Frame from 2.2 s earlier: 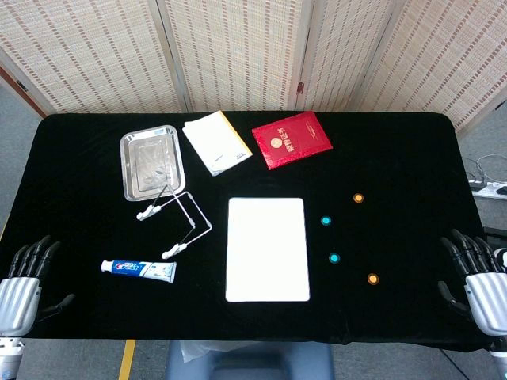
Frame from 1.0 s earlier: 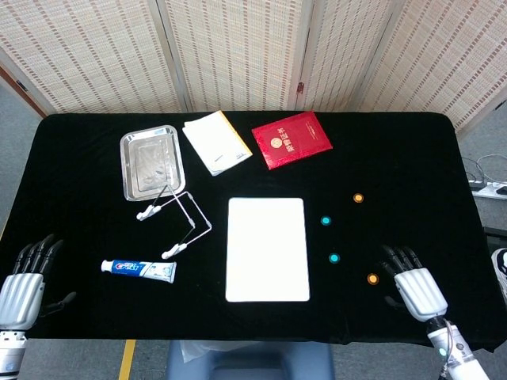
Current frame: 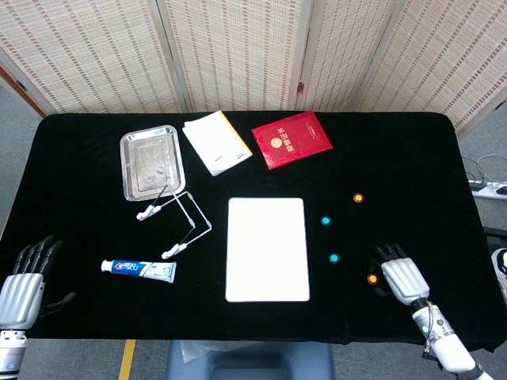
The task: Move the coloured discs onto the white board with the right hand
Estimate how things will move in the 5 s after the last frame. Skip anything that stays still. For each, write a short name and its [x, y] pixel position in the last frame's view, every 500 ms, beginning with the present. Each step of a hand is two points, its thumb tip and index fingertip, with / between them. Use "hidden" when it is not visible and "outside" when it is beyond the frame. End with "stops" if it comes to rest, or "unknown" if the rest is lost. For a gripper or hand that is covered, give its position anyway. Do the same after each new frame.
orange disc: [373, 279] [373, 279] [371, 278] [355, 274] [293, 276] [271, 279] [264, 281] stops
right robot hand: [375, 289]/[371, 269] [374, 287]/[371, 270] [373, 285]/[370, 270] [357, 280]/[353, 267] [297, 282]/[289, 270] [299, 257]/[288, 236] [324, 226]/[313, 198] [354, 207]/[351, 186] [360, 206]/[360, 189] stops

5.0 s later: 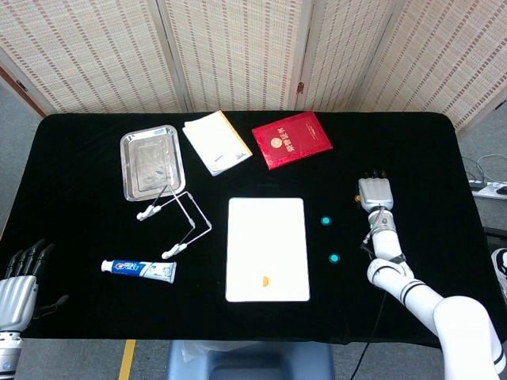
orange disc: [359, 198] [356, 196] [317, 231] [289, 271] [283, 282] stops
right robot hand: [359, 204]/[360, 191] [356, 203]/[355, 189] [319, 238]/[312, 225] [294, 277]/[282, 267] [289, 288]/[274, 277] [296, 279]/[279, 262] [317, 265]/[302, 244] [339, 265]/[330, 246] [338, 265]/[330, 248] stops

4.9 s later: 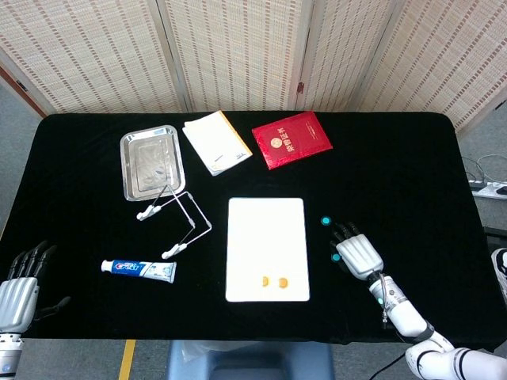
turquoise disc: [336, 257] [305, 255] [280, 250] [264, 243] stops
turquoise disc: [326, 221] [326, 221] [326, 221] [326, 221] hidden [326, 221] [326, 221] [326, 221] [325, 221] [322, 221] [292, 235]
right robot hand: [339, 263]/[333, 250] [310, 261]/[301, 249] [285, 256]/[274, 244] [268, 249]/[258, 236] [288, 233]/[275, 211] [331, 223]/[324, 203] [335, 230]/[327, 212] [329, 228]/[322, 210] [327, 226]/[322, 212] [324, 227]/[319, 214] [295, 241]/[287, 229]

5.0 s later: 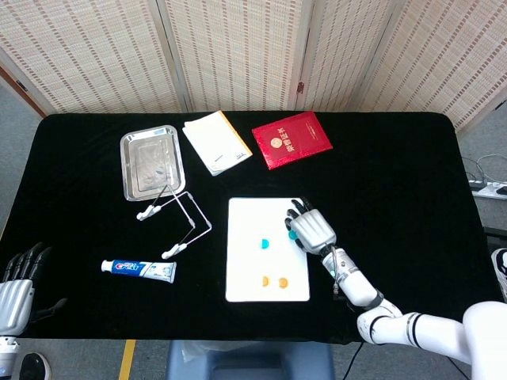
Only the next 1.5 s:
turquoise disc: [293, 234] [277, 243] stops
right robot hand: [296, 241]/[288, 229] [280, 249]/[272, 237] [282, 249]/[269, 230] [309, 230]/[298, 203]

